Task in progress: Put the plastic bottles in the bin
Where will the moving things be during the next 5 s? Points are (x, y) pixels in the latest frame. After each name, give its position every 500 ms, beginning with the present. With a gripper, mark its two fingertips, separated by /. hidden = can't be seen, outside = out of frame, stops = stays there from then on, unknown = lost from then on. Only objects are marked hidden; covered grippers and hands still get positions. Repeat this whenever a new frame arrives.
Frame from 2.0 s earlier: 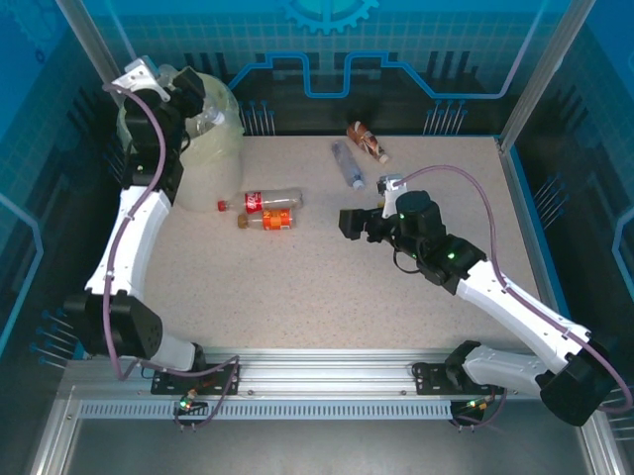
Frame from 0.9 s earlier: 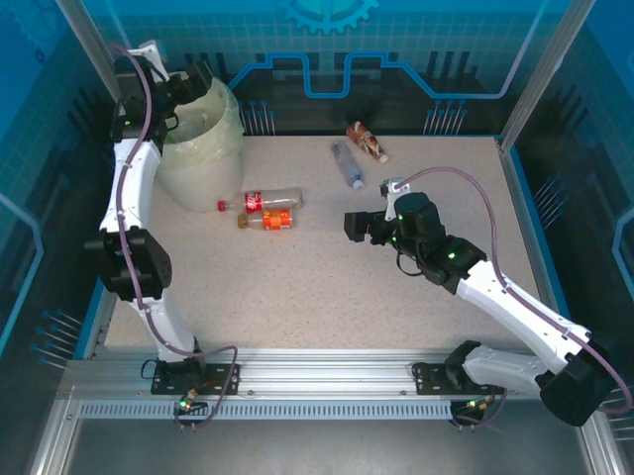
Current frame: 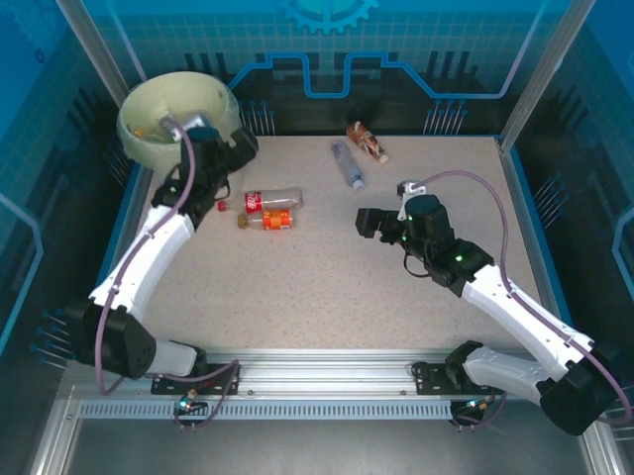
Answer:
orange-label bottle: (268, 220) (268, 220) (269, 220) (269, 223) (266, 229) (261, 234) (248, 229) (191, 185) (158, 107) (157, 89) (156, 101)
robot's left gripper: (214, 157)/(244, 137) (243, 217)/(257, 185) (259, 243)/(265, 213) (269, 242)/(273, 217) (269, 241)/(273, 223) (261, 242)/(270, 227) (245, 238)/(257, 224) (184, 191)/(200, 177) (155, 117)/(177, 107) (151, 89)/(175, 86) (119, 96)/(159, 92)
robot's right gripper: (363, 212)/(397, 214) (373, 221)/(405, 224) (363, 237)/(393, 230) (362, 239)/(392, 231) (361, 237)/(391, 229) (355, 229)/(384, 220) (343, 226)/(370, 215) (333, 213)/(363, 203) (334, 212)/(365, 204) (341, 210)/(372, 203) (345, 211)/(377, 204)

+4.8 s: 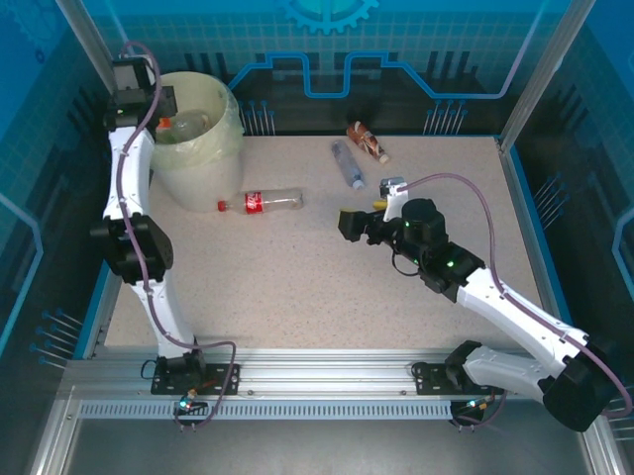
bluish clear water bottle: (348, 164) (348, 164) (348, 164) (348, 164) (348, 164) (348, 164) (348, 166) (352, 174) (356, 182) (342, 204) (330, 211)
robot's left gripper: (132, 99)/(163, 97) (124, 98)/(164, 92) (152, 99)/(187, 87) (203, 128)/(228, 112) (240, 188)/(263, 171) (241, 190)/(263, 173) (242, 192)/(264, 175) (253, 195)/(275, 179) (281, 196)/(301, 184) (314, 204)/(332, 192) (328, 196)/(339, 190)
robot's right gripper: (343, 211)/(374, 205) (345, 212)/(378, 206) (357, 208)/(390, 207) (362, 191)/(396, 188) (355, 176)/(382, 166) (347, 181)/(370, 175) (347, 188)/(362, 182) (354, 201)/(369, 196) (361, 218)/(377, 213) (336, 240)/(348, 238) (326, 242)/(337, 239)

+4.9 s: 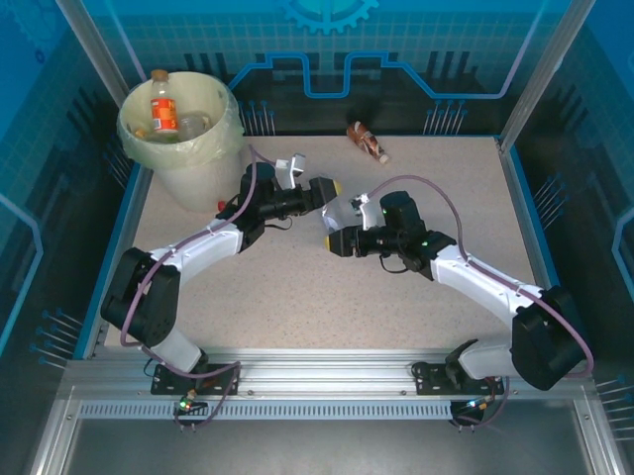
bluish clear water bottle: (332, 212) (323, 208) (303, 187) (250, 133) (205, 99) (195, 101) (198, 108) stops
robot's left gripper: (327, 197)/(340, 189) (326, 194)/(336, 189) (298, 177)/(313, 174) (229, 110)/(248, 105) (177, 80)/(194, 68) (155, 74)/(174, 50) (152, 91)/(173, 60) (173, 118)/(195, 91) (211, 156)/(236, 136) (213, 182)/(237, 164) (215, 190)/(239, 171)
robot's right gripper: (326, 241)/(337, 239) (323, 242)/(341, 237) (347, 225)/(378, 218) (359, 218)/(393, 214) (356, 220)/(390, 215) (358, 221)/(392, 217) (365, 204)/(399, 203) (371, 181)/(404, 177) (374, 168)/(403, 160) (368, 164)/(394, 152) (369, 169)/(390, 156)

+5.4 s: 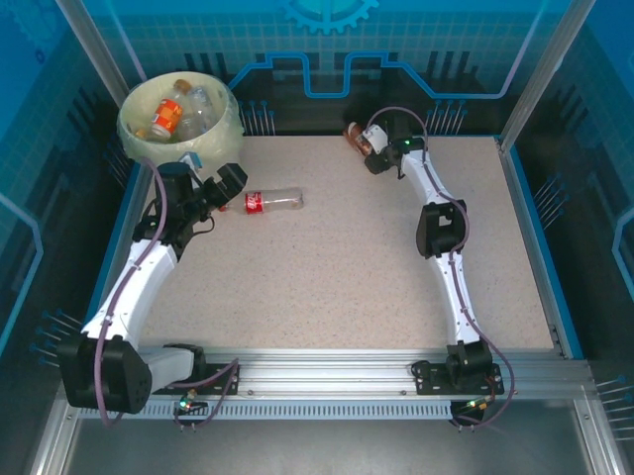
brown coffee bottle: (364, 142) (361, 153) (360, 168) (337, 185) (319, 197) (307, 203) (295, 192) (262, 166) (205, 108) (171, 88) (165, 96)
robot's left gripper: (217, 193)/(241, 173) (222, 194)/(247, 175) (239, 198)/(263, 181) (288, 202)/(308, 190) (301, 201)/(321, 190) (310, 192)/(320, 186) (302, 188)/(314, 182) (256, 151)/(272, 145) (186, 83)/(211, 81) (142, 47)/(169, 49) (136, 61)/(160, 65)
robot's right gripper: (369, 164)/(380, 156) (374, 167)/(381, 161) (372, 188)/(379, 184) (355, 209)/(362, 206) (324, 226)/(329, 224) (317, 233)/(327, 229) (333, 219)/(359, 207) (368, 203)/(404, 197) (373, 205)/(411, 201) stops

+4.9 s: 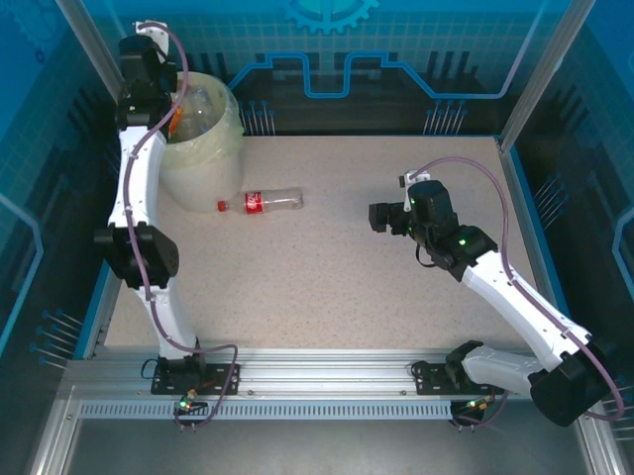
brown coffee bottle: (164, 91) (167, 108) (174, 120) (179, 120) stops
red-label cola bottle: (263, 201) (263, 201) (263, 201) (263, 201) (263, 201) (263, 201) (265, 207) (270, 218) (276, 200) (283, 174) (260, 128)
robot's left gripper: (133, 55)/(158, 58) (132, 78)/(166, 82) (134, 71)/(176, 66) (241, 107)/(279, 119) (285, 169)/(305, 196) (270, 179)/(286, 204) (271, 194)/(285, 215) (282, 211)/(291, 222) (284, 201)/(294, 207) (293, 162)/(304, 166) (251, 93)/(266, 93)
robot's right gripper: (378, 207)/(416, 204) (376, 206)/(414, 202) (376, 205)/(414, 202) (376, 204)/(414, 202) (377, 207)/(415, 205) (377, 208)/(415, 205) (379, 208)/(417, 204) (379, 208)/(417, 204) (374, 208)/(411, 203) (362, 208)/(397, 198) (359, 210)/(394, 200)

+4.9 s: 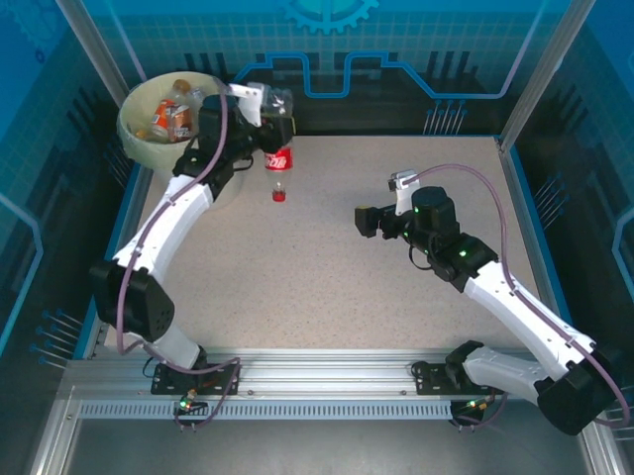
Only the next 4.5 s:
red-label cola bottle: (278, 142) (189, 76) (170, 73) (165, 92) (161, 111) (157, 128) stops
robot's left gripper: (278, 119)/(291, 121) (162, 44)/(179, 37) (145, 54)/(161, 45) (159, 92)/(174, 82) (138, 116)/(160, 88) (94, 121)/(114, 84) (68, 162)/(101, 128) (165, 242)/(195, 223) (193, 241)/(224, 232) (203, 224)/(236, 222)
robot's right gripper: (360, 209)/(395, 199) (358, 210)/(392, 200) (356, 211)/(390, 201) (353, 208)/(387, 198) (352, 211)/(385, 201) (353, 211)/(387, 201) (385, 211)/(423, 207) (434, 229)/(470, 236) (416, 225)/(449, 224) (408, 224)/(441, 219)

